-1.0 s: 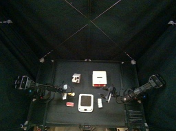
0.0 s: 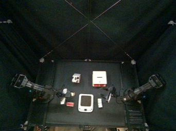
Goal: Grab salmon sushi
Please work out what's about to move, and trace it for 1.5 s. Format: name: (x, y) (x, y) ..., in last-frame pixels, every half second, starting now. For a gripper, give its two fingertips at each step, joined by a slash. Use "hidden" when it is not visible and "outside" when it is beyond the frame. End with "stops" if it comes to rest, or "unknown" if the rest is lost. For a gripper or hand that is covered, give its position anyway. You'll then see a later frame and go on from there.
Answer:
robot's left gripper: (72, 98)/(71, 104) (73, 102)/(71, 108) stops

